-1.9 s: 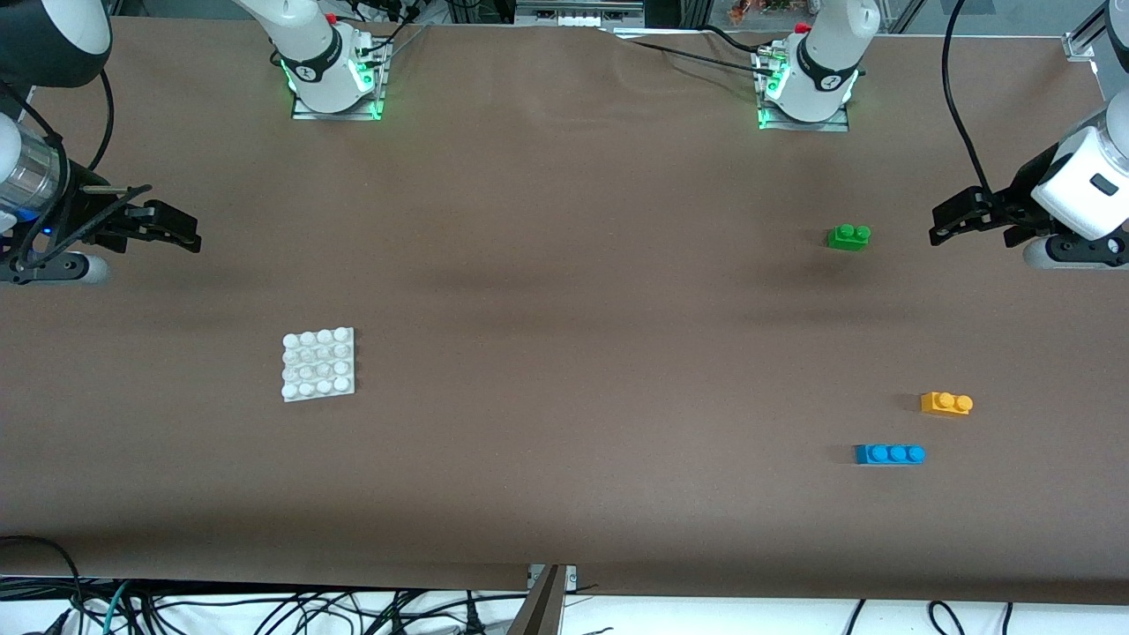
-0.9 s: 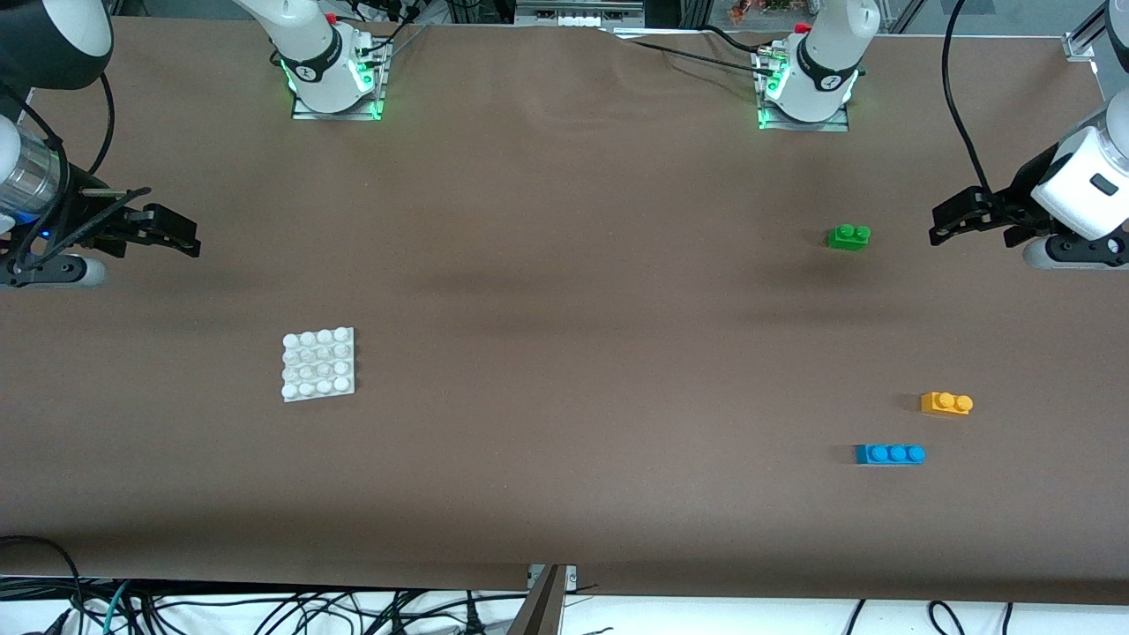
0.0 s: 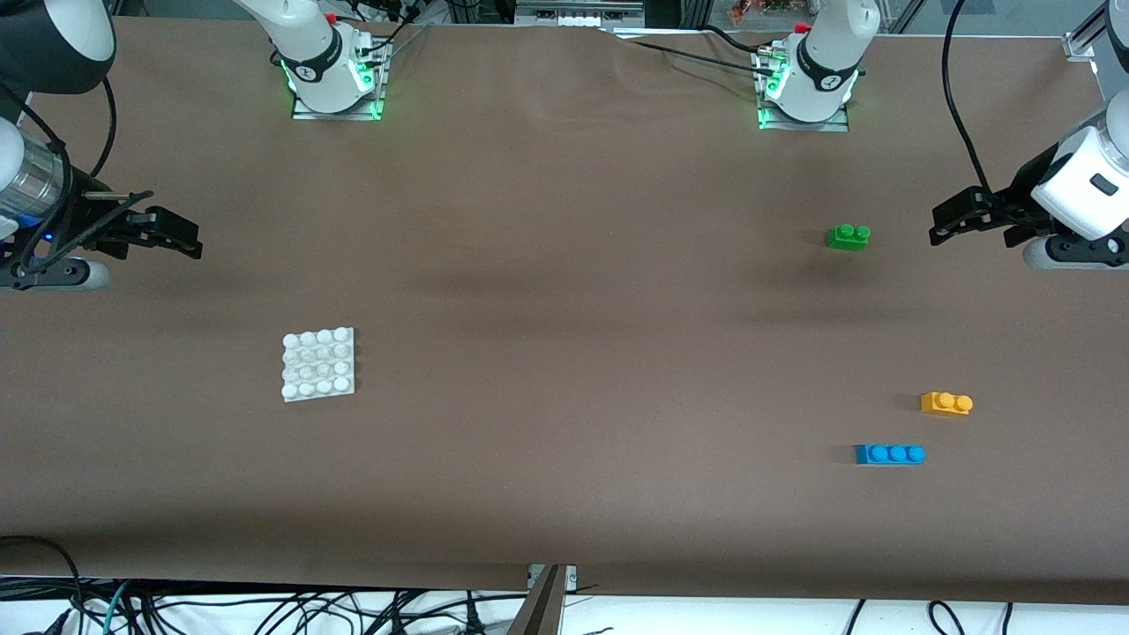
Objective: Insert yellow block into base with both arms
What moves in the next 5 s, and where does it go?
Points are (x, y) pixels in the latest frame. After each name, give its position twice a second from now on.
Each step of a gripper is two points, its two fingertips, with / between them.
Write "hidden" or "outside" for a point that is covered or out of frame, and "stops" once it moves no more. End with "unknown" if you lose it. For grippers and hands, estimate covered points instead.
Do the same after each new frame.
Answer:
robot's right gripper: (128, 252)/(195, 251) (128, 252)/(195, 251) (128, 252)/(195, 251) (128, 252)/(195, 251) (125, 256)/(192, 256) (119, 263)/(186, 263) (134, 291)/(201, 291) (192, 325)/(251, 324) (235, 347)/(287, 347) (257, 358)/(303, 359) (266, 366)/(311, 367)

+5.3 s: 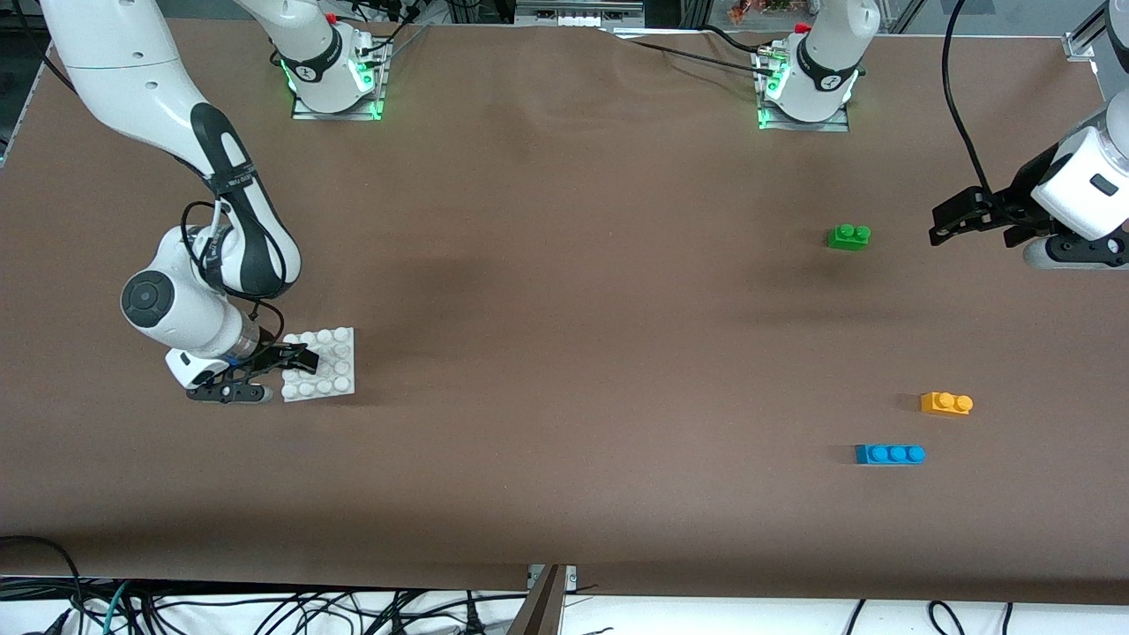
white studded base: (319, 363) (319, 363) (319, 363) (319, 363) (319, 364) (319, 365) (319, 366) (329, 370) (350, 375) (386, 375) (432, 370)
robot's right gripper: (268, 367)/(311, 368) (272, 367)/(313, 369) (281, 367)/(316, 369) (283, 369)/(318, 369) (282, 371)/(317, 369) (283, 373)/(311, 371) (283, 373)/(311, 371) (286, 381)/(314, 378) (305, 385)/(334, 384) (346, 383)/(374, 383) (396, 376)/(425, 376)

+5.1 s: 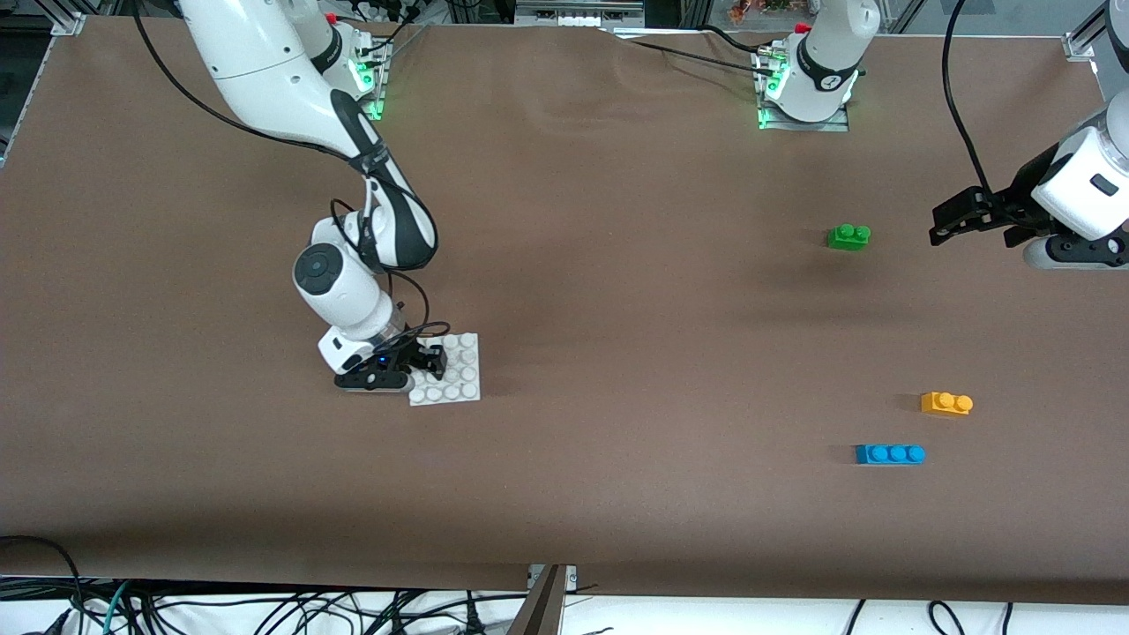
white studded base: (444, 369) (487, 363) (530, 357) (569, 352) (596, 348) (616, 341) stops
robot's right gripper: (408, 375)/(437, 375) (456, 369)/(483, 371) (502, 362)/(530, 365) (535, 354)/(563, 358) (568, 346)/(596, 350) (587, 338)/(615, 343) (589, 338)/(616, 342) (565, 349)/(607, 360) (489, 358)/(536, 373) (350, 336)/(402, 341) (234, 302)/(292, 301)

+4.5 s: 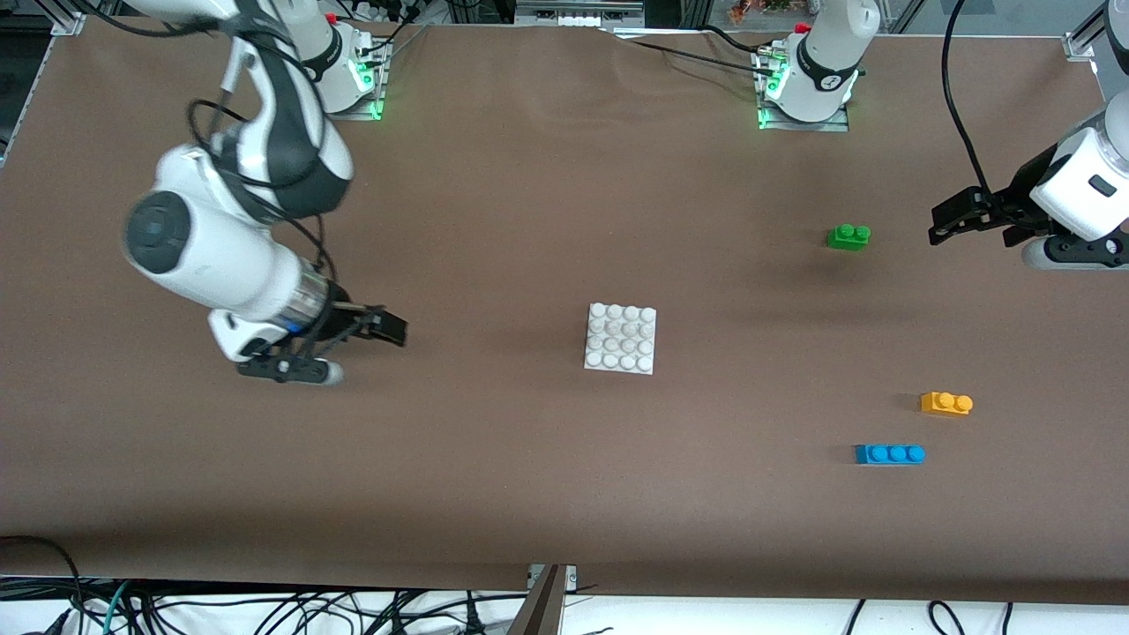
robot's left gripper: (933, 238)/(1002, 238) (921, 246)/(988, 248) (961, 268)/(1028, 274) (1010, 302)/(1077, 311) (989, 357)/(1054, 366) (962, 378)/(1022, 386) (934, 383)/(988, 392) (925, 384)/(978, 397) (924, 389)/(975, 401) stops
robot's right gripper: (346, 335)/(399, 339) (231, 302)/(289, 301) (149, 266)/(211, 263) (124, 223)/(189, 220) (124, 224)/(190, 222) (113, 224)/(182, 222) stops

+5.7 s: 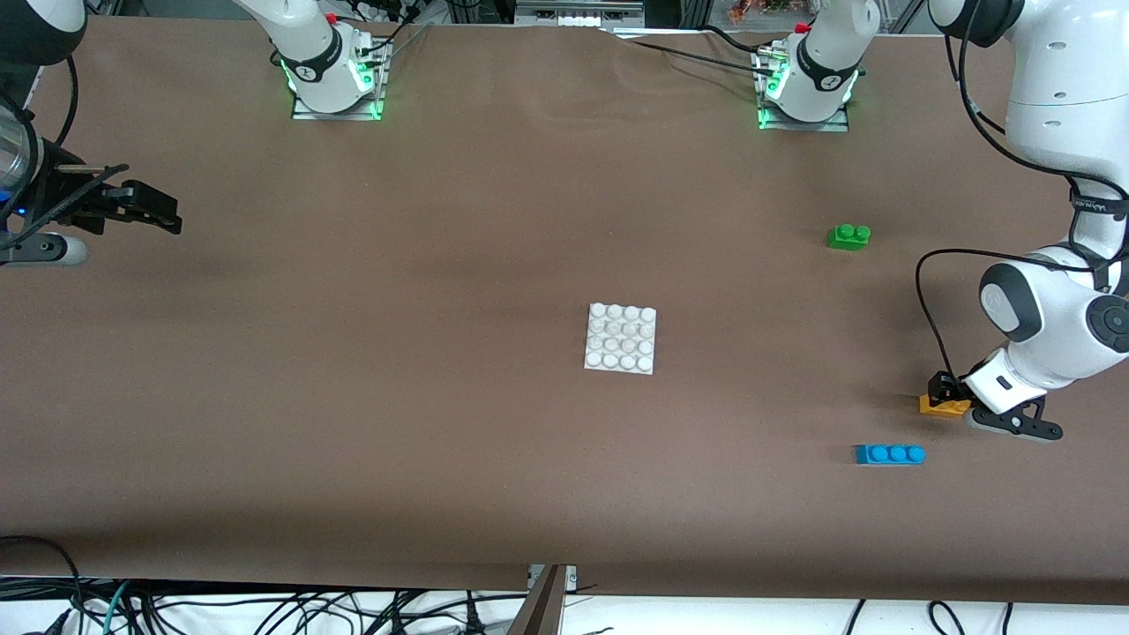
yellow block: (946, 404) (947, 407) (963, 402) (968, 369) (900, 347) (792, 333) (704, 326) (648, 328) (636, 328) stops
robot's left gripper: (934, 402)/(967, 409) (935, 405)/(968, 412) (952, 400)/(987, 408) (968, 365)/(1004, 374) (891, 349)/(927, 353) (765, 326)/(802, 327) (682, 321)/(717, 325) (627, 323)/(659, 325) (615, 325)/(646, 326) (608, 329)/(639, 330) (604, 326)/(635, 327)

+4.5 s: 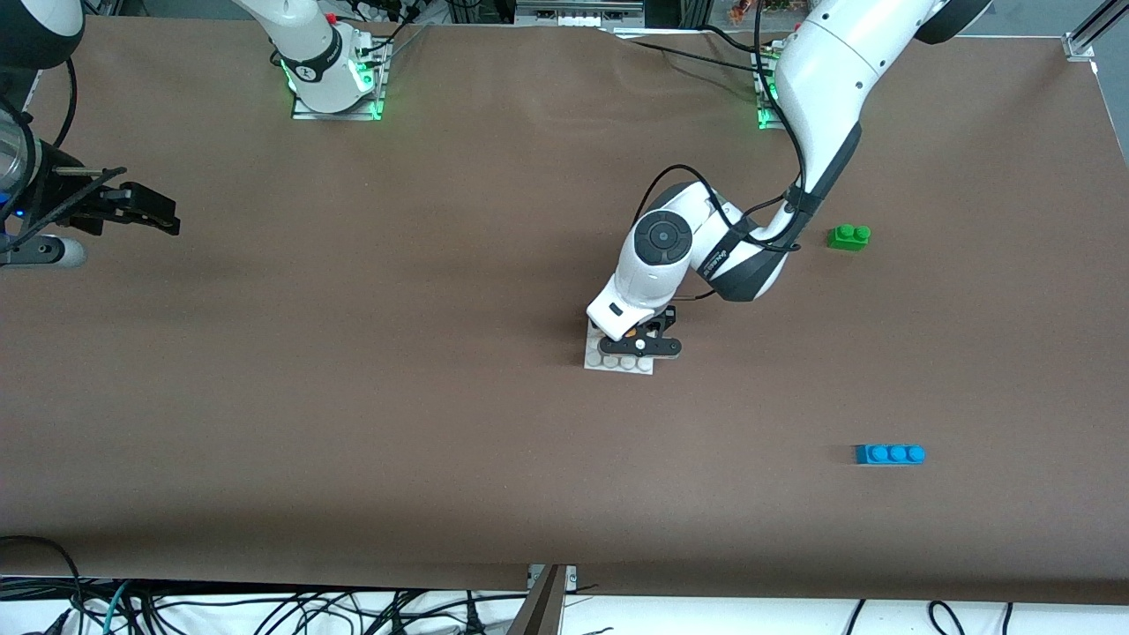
robot's left gripper: (608, 329)/(639, 330) (604, 326)/(635, 327) (607, 325)/(638, 327) (607, 324)/(638, 327) (608, 324)/(638, 328) (608, 324)/(638, 328) (609, 324)/(639, 328) (611, 319)/(641, 324) (611, 318)/(642, 323) (607, 315)/(654, 323) (646, 296)/(701, 300)

